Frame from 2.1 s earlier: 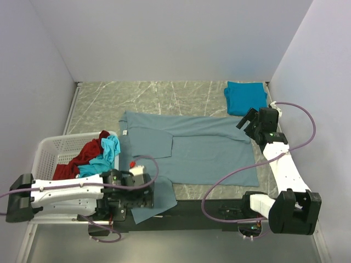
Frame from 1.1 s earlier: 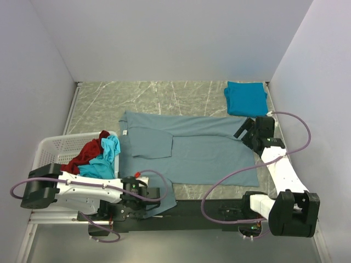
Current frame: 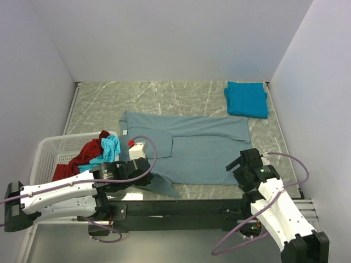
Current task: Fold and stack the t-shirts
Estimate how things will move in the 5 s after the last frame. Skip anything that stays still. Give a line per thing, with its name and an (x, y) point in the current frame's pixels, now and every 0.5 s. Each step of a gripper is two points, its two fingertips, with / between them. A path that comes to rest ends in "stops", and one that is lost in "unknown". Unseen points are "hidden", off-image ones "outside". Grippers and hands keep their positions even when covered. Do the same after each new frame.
grey-blue t-shirt: (185, 151) (185, 151) (185, 150) (185, 149) (184, 145) (184, 141) (185, 139) (185, 138) stops
robot's left gripper: (153, 176)/(153, 176) (152, 175)/(152, 175) (151, 172)/(151, 172) (149, 164)/(149, 164) (147, 147)/(147, 147) (144, 133)/(144, 133) (138, 122)/(138, 122) (137, 115)/(138, 115) (129, 110)/(146, 104) (137, 125)/(152, 119) (145, 127)/(160, 121)
robot's right gripper: (227, 170)/(239, 185) (228, 175)/(236, 186) (232, 181)/(232, 181) (232, 176)/(232, 176) (230, 163)/(230, 163) (229, 150)/(229, 150) (229, 144)/(229, 144) (227, 139)/(227, 139) (228, 126)/(239, 133) (223, 129)/(236, 135) (211, 127)/(224, 131)

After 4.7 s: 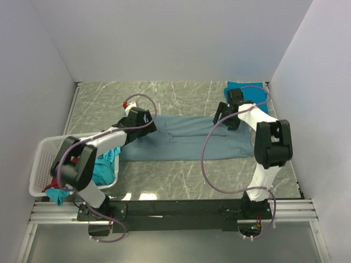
grey-blue t-shirt: (185, 138) (185, 135) (175, 139) stops
robot's left gripper: (140, 133)/(155, 127) (151, 115)/(166, 110) (175, 97)/(187, 93) (181, 92)/(192, 88) (173, 79)/(186, 76) (141, 105)/(157, 99) (135, 130)/(150, 121) (134, 155)/(150, 146) (140, 181)/(156, 175) (144, 193)/(156, 188) (150, 191)/(152, 190)
robot's right gripper: (215, 124)/(228, 129) (208, 137)/(222, 141) (168, 175)/(183, 173) (166, 178)/(181, 175) (161, 177)/(172, 173) (163, 185)/(170, 184) (168, 187)/(168, 187) (170, 187)/(170, 187) (172, 190)/(176, 189) (175, 174)/(191, 174) (187, 188)/(202, 190)

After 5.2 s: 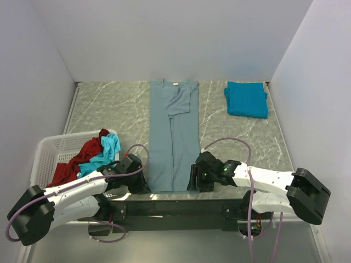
grey-blue t-shirt: (174, 138) (174, 140) (174, 138) (174, 127) (174, 123) stops
robot's left gripper: (151, 191)/(151, 191) (149, 194)/(149, 194) (152, 184)/(152, 184) (153, 156)/(153, 156) (152, 132)/(152, 132) (151, 125)/(151, 125) (155, 124)/(155, 124) (149, 125)/(163, 119) (145, 128)/(159, 122) (141, 153)/(155, 146) (147, 155)/(153, 152)
robot's right gripper: (187, 189)/(198, 191) (193, 196)/(193, 196) (190, 185)/(190, 185) (190, 154)/(190, 154) (190, 133)/(190, 133) (189, 126)/(189, 126) (191, 126)/(191, 126) (185, 124)/(196, 127) (187, 128)/(200, 132) (190, 147)/(202, 151) (192, 150)/(198, 152)

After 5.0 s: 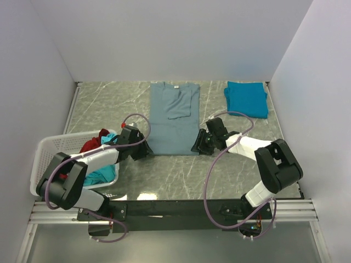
grey-blue t-shirt: (174, 120) (174, 120) (177, 129) (179, 151) (180, 146) (182, 136) (182, 134) (182, 133) (182, 131) stops
robot's left gripper: (147, 155)/(153, 152) (153, 152)/(153, 152) (152, 163)/(152, 163) (152, 186)/(152, 186) (153, 165)/(153, 165) (153, 133)/(153, 133) (155, 118)/(155, 118) (158, 112)/(158, 112) (162, 105)/(162, 105) (158, 104)/(171, 101) (149, 106)/(165, 100)
robot's right gripper: (192, 150)/(198, 152) (194, 152)/(195, 152) (196, 164)/(196, 164) (193, 191)/(193, 191) (196, 170)/(196, 170) (204, 141)/(204, 142) (205, 130)/(205, 130) (206, 126)/(206, 126) (206, 118)/(206, 118) (200, 110)/(211, 116) (197, 106)/(210, 110)

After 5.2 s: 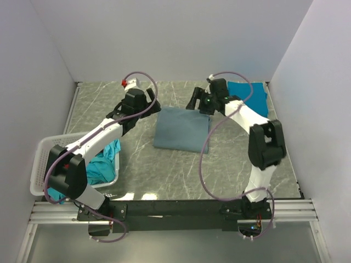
grey-blue t-shirt: (182, 130) (183, 129) (183, 129) (183, 129) (183, 129) (183, 129) (188, 124) (202, 114) (218, 106) (229, 100) (236, 94)
robot's left gripper: (143, 110)/(159, 104) (136, 119)/(152, 112) (124, 118)/(140, 109) (108, 127)/(122, 115) (104, 132)/(117, 117) (102, 129)/(113, 115) (109, 129)/(123, 117) (107, 124)/(121, 111) (109, 122)/(124, 110) (108, 119)/(124, 108) (107, 118)/(123, 107)
robot's right gripper: (187, 107)/(200, 111) (191, 109)/(205, 113) (212, 99)/(229, 105) (208, 122)/(224, 127) (200, 128)/(215, 132) (200, 127)/(205, 129) (204, 122)/(204, 122) (216, 102)/(217, 102) (230, 92)/(230, 92) (238, 82)/(239, 82) (242, 74)/(243, 74)

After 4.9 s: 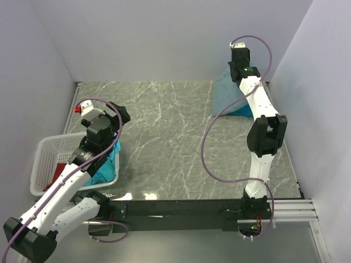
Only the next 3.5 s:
grey-blue t-shirt: (235, 94) (240, 92) (247, 89) (247, 95) (249, 96) stops
robot's left gripper: (107, 118)/(123, 107) (108, 117)/(124, 107) (110, 116)/(126, 106) (113, 116)/(129, 107) (114, 117)/(130, 108) (114, 117)/(131, 107) (116, 117)/(132, 108) (120, 123)/(136, 114)
robot's right gripper: (242, 75)/(242, 75) (246, 71)/(246, 71) (257, 70)/(257, 70) (262, 80)/(262, 80) (266, 85)/(267, 85) (262, 85)/(277, 87) (245, 82)/(262, 86) (208, 111)/(225, 113)

